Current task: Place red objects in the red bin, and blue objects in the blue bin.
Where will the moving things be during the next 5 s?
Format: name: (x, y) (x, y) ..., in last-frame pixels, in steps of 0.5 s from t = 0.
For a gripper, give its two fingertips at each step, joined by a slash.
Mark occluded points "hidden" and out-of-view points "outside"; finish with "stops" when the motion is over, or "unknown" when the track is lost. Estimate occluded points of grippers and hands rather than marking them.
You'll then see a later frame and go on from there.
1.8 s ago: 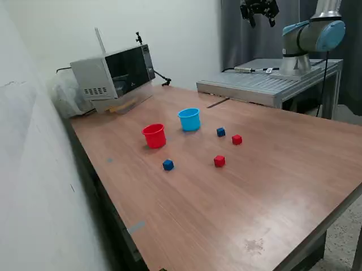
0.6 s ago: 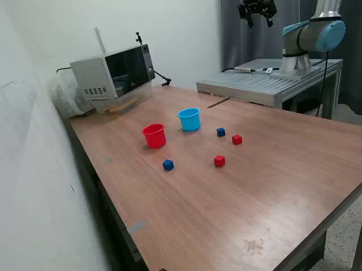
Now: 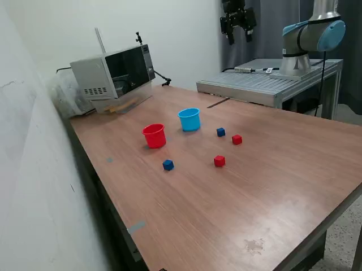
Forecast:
blue cube: (221, 132) (221, 132) (221, 132) (221, 132) (221, 132) (221, 132) (220, 132) (210, 122) (198, 110) (186, 98) (185, 103)
gripper: (232, 45)/(249, 42) (212, 69)/(221, 69) (209, 101)/(214, 106) (211, 121)/(216, 128) (215, 126)/(222, 134) (214, 126)/(221, 134) (218, 134)/(218, 134) (214, 126)/(214, 126) (204, 110)/(204, 110) (185, 101)/(185, 101) (184, 106)/(184, 106)

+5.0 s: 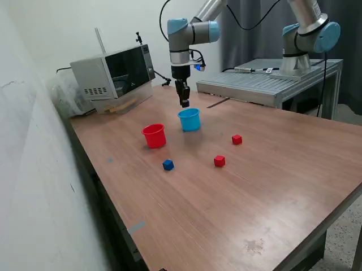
blue cube: (168, 165) (168, 165) (168, 165) (168, 165) (168, 165) (168, 165) (168, 165) (167, 163) (162, 154) (165, 139) (171, 119)
gripper: (184, 106)/(184, 106) (177, 100)/(182, 107) (167, 93)/(178, 99) (152, 92)/(167, 97) (149, 125)/(168, 130) (159, 154)/(178, 160) (160, 163)/(179, 169) (166, 170)/(166, 170) (162, 164)/(162, 164) (166, 133)/(166, 133) (180, 102)/(180, 102)

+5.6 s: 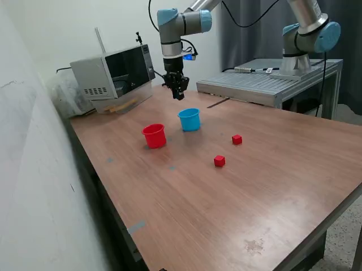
blue cube: (179, 96) (182, 104) hidden hidden hidden hidden hidden hidden hidden hidden hidden
gripper: (178, 99)/(178, 99) (181, 107)/(181, 107) (175, 101)/(188, 106) (188, 95)/(205, 98) (217, 92)/(234, 96) (223, 95)/(236, 98) (222, 109)/(232, 115) (234, 126)/(247, 133) (235, 130)/(249, 138) stops

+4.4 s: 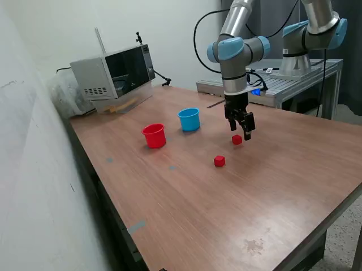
red cube: (237, 139) (237, 139) (235, 137) (225, 126) (197, 110) (159, 100) (145, 110) hidden hidden hidden hidden
gripper: (235, 131)/(248, 140) (235, 133)/(248, 141) (240, 139)/(240, 139) (231, 126)/(231, 126) (198, 109)/(198, 109) (159, 98)/(159, 98) (146, 114)/(146, 114) (148, 125)/(148, 125) (146, 116)/(146, 121) (155, 102)/(159, 109) (183, 104)/(199, 110)

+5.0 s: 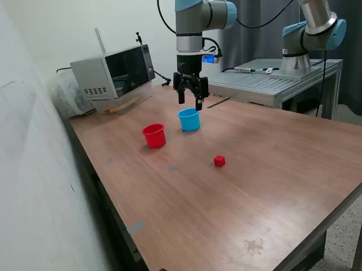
red cube: (219, 161) (219, 161) (219, 161) (219, 161) (219, 161) (219, 161) (217, 160) (195, 142) (167, 119) (153, 114) (150, 119)
gripper: (183, 104)/(199, 110) (203, 113)/(224, 118) (211, 140)/(233, 147) (210, 151)/(231, 158) (209, 153)/(230, 160) (219, 160)/(219, 160) (219, 159)/(219, 159) (205, 140)/(205, 140) (165, 114)/(165, 114) (151, 110)/(151, 110) (150, 119)/(150, 119)

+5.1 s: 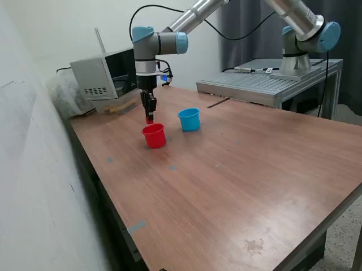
gripper: (150, 119)/(150, 119) (149, 117)/(153, 121) (153, 108)/(162, 113) (199, 73)/(217, 72) (243, 53)/(263, 51) (272, 55)/(293, 53) (270, 51)/(290, 50) (277, 47)/(297, 46) stops

